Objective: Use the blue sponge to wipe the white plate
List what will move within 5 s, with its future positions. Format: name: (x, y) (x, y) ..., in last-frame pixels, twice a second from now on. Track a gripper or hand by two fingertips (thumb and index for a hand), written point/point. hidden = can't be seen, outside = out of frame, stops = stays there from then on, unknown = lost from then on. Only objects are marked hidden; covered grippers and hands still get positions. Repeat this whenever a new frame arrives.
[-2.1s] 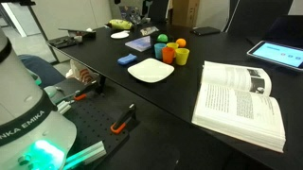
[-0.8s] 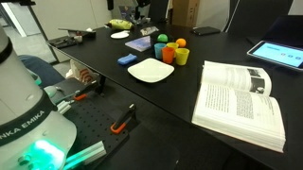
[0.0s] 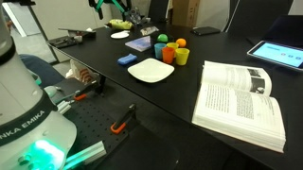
human hand: (7, 17)/(12, 23) (19, 22)/(27, 25) (29, 24)/(39, 28) (34, 26)/(45, 30) (34, 28)/(45, 32) (37, 31)/(47, 35) (40, 32)/(49, 36) (41, 33)/(50, 37) (43, 35)/(52, 38) (44, 34)/(54, 37) (45, 34)/(54, 37)
gripper: (124, 21)/(103, 19) (128, 30)/(110, 30) (130, 35)/(114, 36) (134, 42)/(119, 44) (132, 45)/(118, 46) (130, 48)/(116, 49) (132, 52)/(117, 52) (132, 53)/(117, 53) (131, 55)/(117, 55) stops

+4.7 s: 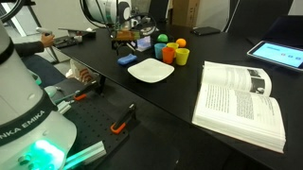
blue sponge: (127, 59) (127, 59) (127, 59) (128, 59) (128, 59) (126, 59) (125, 58) (130, 55) (136, 50) (144, 51) (151, 56)
human hand: (45, 34)/(54, 36) (45, 34)/(55, 37) (48, 35)/(57, 38) (47, 36)/(56, 39) (47, 37)/(56, 40) (47, 36)/(55, 40) (45, 31)/(54, 34) (39, 30)/(50, 33) (33, 30)/(44, 33) (25, 33)/(38, 37) (16, 37)/(30, 41)
gripper: (132, 54)/(119, 55) (133, 53)/(119, 55) (134, 53)/(121, 55) (136, 54)/(124, 57) (137, 56)/(125, 58) (134, 56)/(129, 57) (133, 56)/(132, 56) (134, 51)/(134, 51) (140, 44)/(140, 45) (151, 46)/(151, 46) (160, 51)/(160, 51)

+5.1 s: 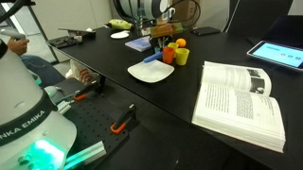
blue sponge: (153, 57) (147, 60) (144, 62) (147, 68) (144, 66) (139, 63) (140, 63) (147, 67) (154, 69) (157, 70) (149, 70)
white square plate: (151, 70) (151, 70) (151, 70) (151, 70) (151, 70) (151, 70) (151, 70) (151, 70) (154, 71) (158, 72) (158, 72)
human hand: (13, 38)/(28, 41) (19, 44)/(33, 47) (23, 50)/(37, 52) (26, 58)/(39, 59) (27, 56)/(39, 57) (27, 52)/(40, 54) (29, 55)/(42, 56) (29, 61)/(41, 64) (25, 63)/(37, 66) (22, 58)/(34, 62) (21, 60)/(32, 64)
gripper: (162, 52)/(161, 52) (157, 55)/(156, 55) (153, 59)/(152, 59) (156, 64)/(156, 64) (157, 68)/(156, 68) (148, 60)/(148, 60) (149, 61)/(149, 61) (156, 67)/(155, 67) (165, 70)/(164, 70) (167, 70)/(166, 70) (157, 70)/(156, 70)

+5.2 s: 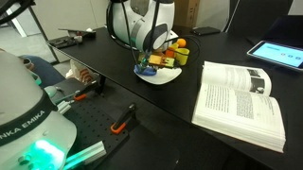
blue sponge: (146, 70) (144, 69) (140, 65) (143, 63) (151, 65) (156, 68) (155, 73) (141, 69) (143, 70) (150, 72) (152, 70)
white square plate: (158, 72) (158, 72) (158, 72) (158, 72) (158, 72) (162, 73) (165, 75) stops
human hand: (20, 60)/(31, 65) (31, 56)/(43, 59) (37, 48)/(48, 49) (36, 56)/(48, 58) (32, 64)/(44, 68) (26, 66)/(37, 70) outside (15, 55)/(27, 59) (25, 63)/(37, 67) (33, 67)/(45, 71) (32, 65)/(44, 69)
gripper: (156, 71)/(155, 71) (158, 71)/(157, 71) (149, 64)/(149, 64) (151, 61)/(150, 61) (160, 67)/(160, 67) (169, 70)/(169, 70) (166, 74)/(165, 74) (149, 68)/(148, 68) (154, 68)/(153, 68) (161, 75)/(161, 75) (162, 73)/(161, 73)

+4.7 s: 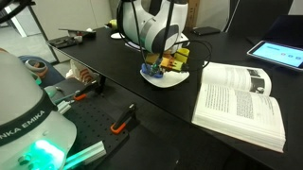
blue sponge: (152, 71) (152, 69) (149, 69) (144, 68) (150, 66) (152, 67) (154, 67) (156, 67) (153, 56) (140, 46) (130, 46)
human hand: (35, 65)/(47, 69) (30, 65)/(41, 70) (22, 61)/(34, 65) (33, 63)/(44, 68) (43, 67)/(54, 70) outside outside (6, 47)/(18, 51) (2, 40)/(13, 42) (12, 39)/(25, 40) (25, 41)/(38, 42)
gripper: (162, 74)/(162, 74) (162, 72)/(161, 72) (159, 72)/(158, 72) (152, 71)/(152, 71) (161, 70)/(160, 70) (167, 70)/(166, 69) (165, 71)/(164, 70) (165, 72)/(165, 72) (164, 58)/(164, 57) (150, 44)/(149, 44) (140, 45)/(140, 45)

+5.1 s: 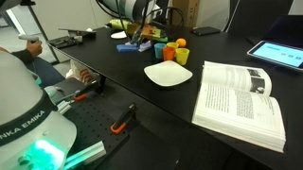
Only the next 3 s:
blue sponge: (128, 48) (129, 56) (132, 62) (134, 65) stops
human hand: (29, 42)/(41, 42) (39, 45)/(50, 46) (40, 45)/(51, 47) (37, 43)/(48, 44) (22, 34)/(35, 34) (7, 26)/(20, 27) outside
gripper: (139, 47)/(138, 47) (138, 54)/(138, 54) (141, 58)/(140, 58) (145, 60)/(139, 60) (147, 58)/(138, 59) (148, 58)/(136, 59) (146, 49)/(132, 51)

